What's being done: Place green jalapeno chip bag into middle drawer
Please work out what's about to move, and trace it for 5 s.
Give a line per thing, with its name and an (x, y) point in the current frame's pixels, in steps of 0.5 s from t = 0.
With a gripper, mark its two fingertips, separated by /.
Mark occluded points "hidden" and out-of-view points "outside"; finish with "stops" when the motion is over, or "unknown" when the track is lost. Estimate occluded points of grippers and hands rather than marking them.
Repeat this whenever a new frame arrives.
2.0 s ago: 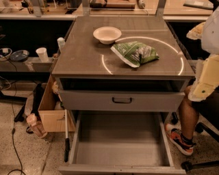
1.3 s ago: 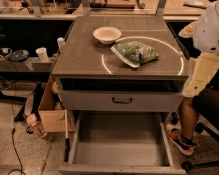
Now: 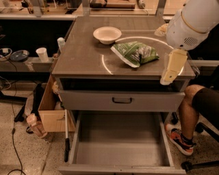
green jalapeno chip bag: (135, 54) (135, 54) (135, 54) (135, 54) (135, 54) (135, 54) (134, 54) (134, 56) (134, 59) (134, 61) (134, 59)
robot gripper: (155, 33)/(164, 83) (154, 32)/(160, 81) (146, 26)/(150, 75) (142, 27)/(146, 73) (137, 28)/(141, 71) (134, 32)/(138, 72) (136, 41)/(138, 78) (134, 46)/(136, 76) (134, 49)/(136, 76) (134, 52)/(136, 75) (133, 53)/(135, 71)

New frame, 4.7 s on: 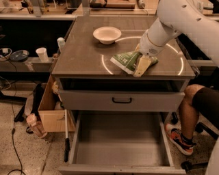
green jalapeno chip bag: (134, 62) (134, 58) (135, 52) (137, 46) (141, 47) (147, 57) (150, 68) (150, 79) (150, 86) (149, 94) (148, 99)
robot gripper: (134, 54)/(136, 75) (133, 52)/(135, 69) (134, 48)/(135, 63) (137, 42)/(138, 57) (141, 42)/(143, 59) (147, 51)/(150, 69) (149, 62)/(151, 80) (148, 72)/(150, 90) (146, 81)/(149, 97) (145, 90)/(148, 103) (143, 96)/(146, 109)

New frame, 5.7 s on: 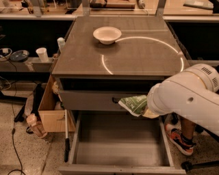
green jalapeno chip bag: (146, 106) (143, 115) (140, 123) (136, 131) (136, 133) (134, 137) (132, 139) (132, 143) (131, 147) (130, 149) (129, 149)
robot gripper: (142, 103)/(145, 116) (140, 112)/(143, 124) (138, 122)/(141, 133) (135, 129)/(138, 140) (136, 131)/(138, 142) (133, 135)/(135, 145) (131, 138)/(133, 147) (131, 141)/(133, 151) (131, 145)/(132, 154) (130, 147)/(132, 157) (129, 146)/(130, 156)

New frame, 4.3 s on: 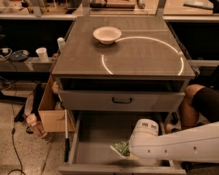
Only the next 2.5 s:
green jalapeno chip bag: (131, 149) (130, 149) (129, 148) (128, 148) (128, 151) (128, 153)
robot gripper: (130, 148)/(132, 157) (129, 147)/(131, 156) (128, 146)/(130, 155) (128, 145)/(129, 155) (128, 143)/(128, 156) (128, 141)/(128, 157)

